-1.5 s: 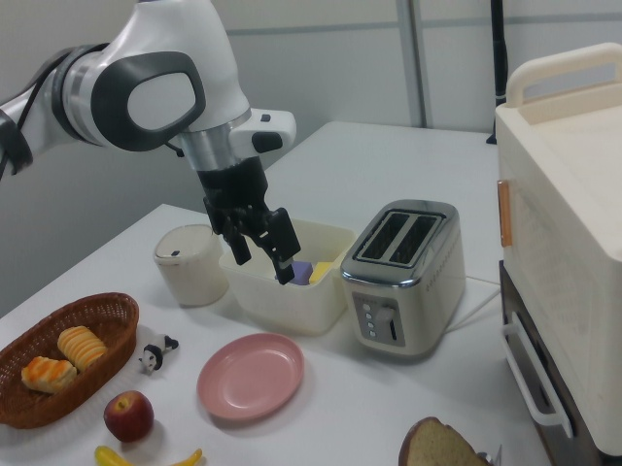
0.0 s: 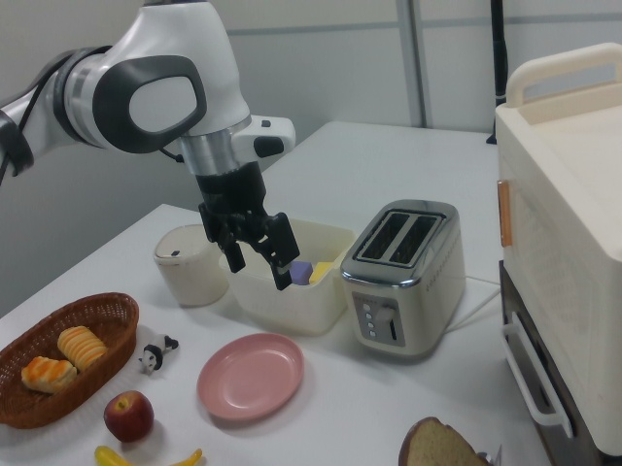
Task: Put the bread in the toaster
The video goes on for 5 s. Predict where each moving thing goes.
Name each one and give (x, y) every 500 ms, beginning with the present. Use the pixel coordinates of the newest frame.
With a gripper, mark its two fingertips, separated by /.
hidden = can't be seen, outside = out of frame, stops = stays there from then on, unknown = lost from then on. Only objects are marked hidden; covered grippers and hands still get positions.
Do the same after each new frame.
slice of brown bread: (444, 463) (444, 463) (444, 463) (444, 463) (444, 463) (444, 463) (448, 464) (452, 464) (458, 464) (466, 462) (446, 425)
gripper: (285, 285)/(242, 270) (290, 287)/(246, 272) (301, 298)/(251, 289) (349, 354)/(292, 346) (413, 415)/(353, 405) (444, 445)/(384, 434) (448, 459)/(396, 450) outside outside outside (440, 420)/(434, 419)

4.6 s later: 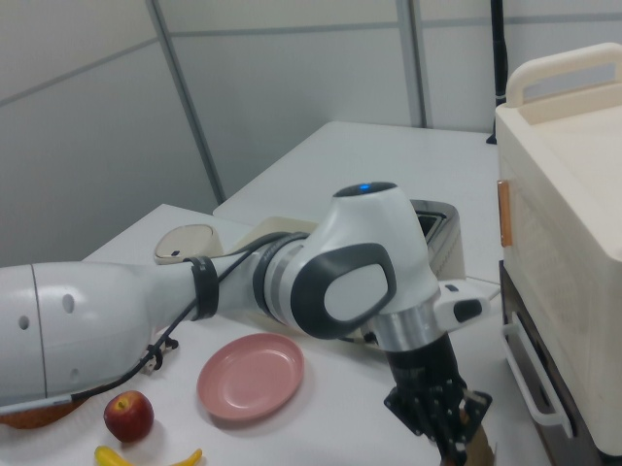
slice of brown bread: (467, 461) (440, 415) (416, 344) (392, 272) (375, 210) (371, 180) (371, 196) (370, 212) (370, 227) (381, 234) (389, 240)
gripper: (462, 464)/(454, 463) (429, 403)/(423, 401) (391, 324)/(385, 322) (365, 264)/(359, 263) (356, 210)/(351, 209) (352, 187)/(347, 185) (353, 209)/(349, 208) (357, 219)/(353, 218) (354, 237)/(349, 236) (365, 237)/(337, 230) (367, 233)/(331, 225)

